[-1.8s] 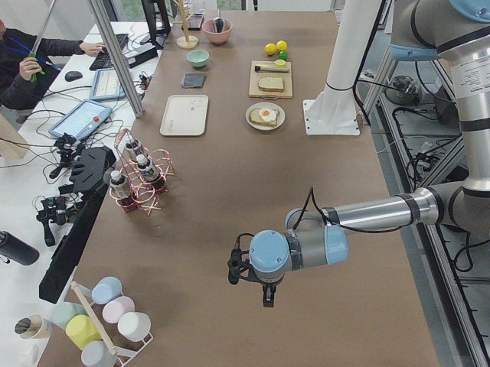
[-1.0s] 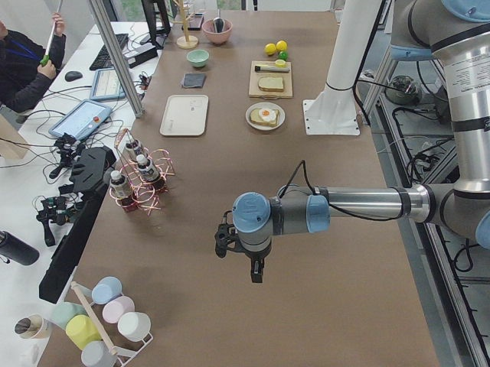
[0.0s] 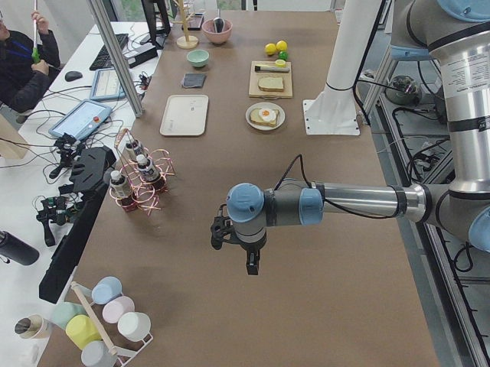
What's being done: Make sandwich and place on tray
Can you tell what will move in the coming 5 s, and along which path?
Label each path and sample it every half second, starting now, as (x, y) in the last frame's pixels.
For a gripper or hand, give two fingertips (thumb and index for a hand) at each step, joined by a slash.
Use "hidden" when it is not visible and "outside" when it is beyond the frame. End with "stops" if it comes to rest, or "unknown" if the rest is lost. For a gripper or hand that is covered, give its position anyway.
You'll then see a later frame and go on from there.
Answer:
reacher stick with green handle: (36, 27) (36, 28) (36, 30) (39, 31) (43, 32) (47, 34) (47, 34) (46, 34) (45, 34) (43, 33) (39, 30)
hand on the left: (38, 62)/(33, 67) (43, 64)/(36, 69) (47, 67)/(40, 72) (50, 69)/(44, 74) (53, 70)/(47, 76) (56, 71)/(50, 77) (56, 72)/(50, 78) (56, 73)/(50, 78) (56, 73)/(49, 78) (53, 70)/(49, 75) (48, 66)/(51, 69)
hand on the right: (35, 18)/(32, 14) (35, 19)/(32, 15) (35, 21)/(31, 17) (37, 22)/(33, 18) (40, 22)/(37, 17) (44, 22)/(42, 17) (43, 22)/(41, 17) (42, 22)/(39, 17) (41, 22)/(38, 16) (40, 20)/(36, 15) (37, 15)/(33, 10)
robot's left gripper: (255, 268)/(257, 240) (254, 268)/(257, 240) (251, 265)/(254, 238) (239, 258)/(244, 231) (201, 222)/(213, 197) (188, 178)/(202, 157) (204, 160)/(213, 142) (225, 134)/(229, 117) (241, 123)/(243, 106) stops
robot's right gripper: (257, 9)/(257, 3) (257, 9)/(257, 3) (257, 9)/(257, 3) (255, 8)/(254, 3) (248, 3)/outside (241, 7)/(238, 2) (238, 29)/(236, 24) (244, 51)/(244, 47) (256, 68)/(258, 64) (265, 75)/(267, 71) (267, 77)/(268, 74)

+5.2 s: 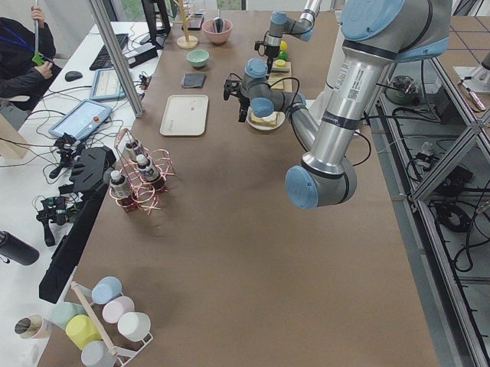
plain bread slice: (271, 83) (271, 83) (270, 81) (268, 79) (265, 78) (262, 77) hidden hidden hidden hidden hidden
reacher stick with green handle: (37, 29) (35, 28) (37, 29) (39, 31) (45, 32) (51, 32) (49, 34) stops
hand on the right: (35, 13)/(31, 8) (34, 12)/(31, 8) (35, 13)/(32, 9) (36, 15)/(33, 10) (43, 16)/(40, 11) (49, 17)/(46, 12) (45, 20)/(41, 15) (41, 22)/(36, 18) stops
robot's left gripper: (240, 121)/(243, 105) (240, 122)/(243, 106) (241, 121)/(243, 105) (241, 121)/(243, 105) (241, 121)/(243, 105) (241, 124)/(243, 107) (241, 130)/(243, 114) stops
robot's right gripper: (267, 79)/(268, 76) (267, 81)/(267, 78) (265, 78)/(265, 78) (263, 74)/(263, 74) (259, 68)/(259, 67) (256, 77)/(256, 77) (261, 92)/(262, 92) (263, 100)/(263, 100) (260, 103)/(260, 103) (259, 104)/(259, 103) (254, 96)/(255, 91)

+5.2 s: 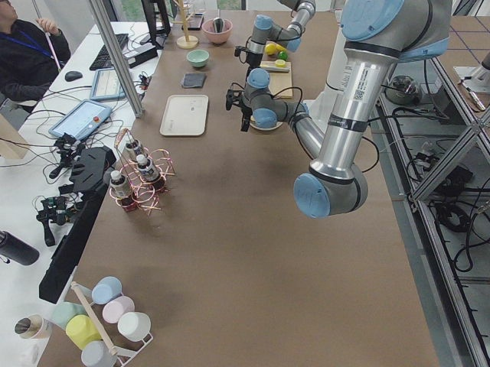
round white plate: (265, 116) (265, 116) (265, 116) (265, 116) (265, 116) (265, 116) (265, 116) (266, 116) (261, 115) (240, 111) (219, 108)
reacher stick with green handle: (47, 35) (50, 35) (54, 34) (57, 33) (58, 33) (59, 33) (59, 33) (56, 34) (52, 36) (43, 42) (34, 48)
hand on the right: (42, 25)/(37, 21) (47, 25)/(41, 21) (52, 26)/(47, 21) (57, 27)/(54, 22) (58, 27)/(55, 22) (59, 27)/(56, 23) (59, 27)/(55, 23) (55, 27)/(51, 22) (49, 28)/(45, 24) (38, 34)/(33, 30) (27, 40)/(21, 36)
robot's left gripper: (243, 130)/(245, 114) (248, 129)/(250, 112) (250, 128)/(253, 112) (253, 130)/(255, 114) (255, 138)/(258, 123) (258, 135)/(260, 126) (264, 135)/(266, 126) (265, 133)/(266, 129) (265, 129)/(265, 129) (252, 123)/(252, 122) (221, 121)/(221, 121)
robot's right gripper: (247, 88)/(249, 83) (235, 65)/(235, 58) (238, 32)/(236, 24) (250, 11)/(246, 4) (258, 6)/outside stops

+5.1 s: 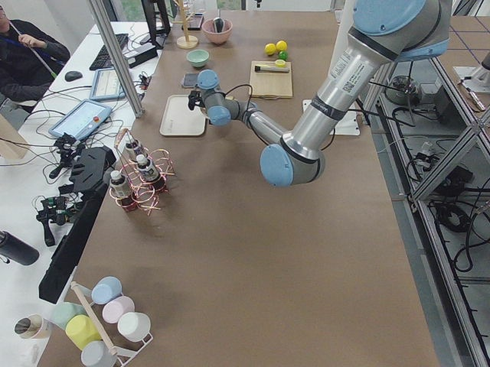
round white plate: (215, 107) (201, 107) (186, 108) stops
robot's left gripper: (215, 122)/(215, 121) (187, 119)/(187, 118) (181, 118)/(181, 117) (182, 120)/(183, 117) (180, 123)/(184, 109) (204, 136)/(208, 120) (221, 168)/(226, 150) (218, 227)/(228, 206) (215, 255)/(226, 230) (233, 281)/(242, 254) (235, 285)/(244, 257)

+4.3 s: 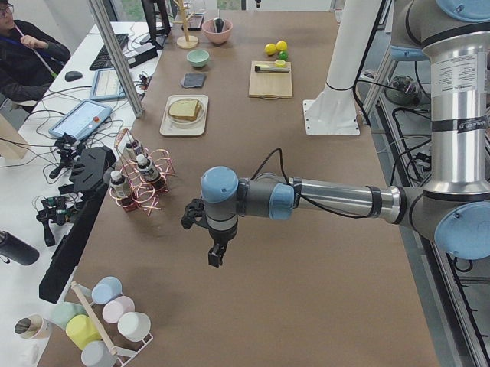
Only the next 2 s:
reacher stick with green handle: (32, 49) (32, 49) (35, 47) (39, 43) (44, 38)
hand on the right: (26, 42)/(21, 37) (26, 42)/(21, 37) (29, 40)/(25, 34) (36, 35)/(31, 28) (42, 30)/(38, 22)
robot's left gripper: (229, 275)/(239, 249) (234, 284)/(243, 256) (237, 285)/(245, 257) stops

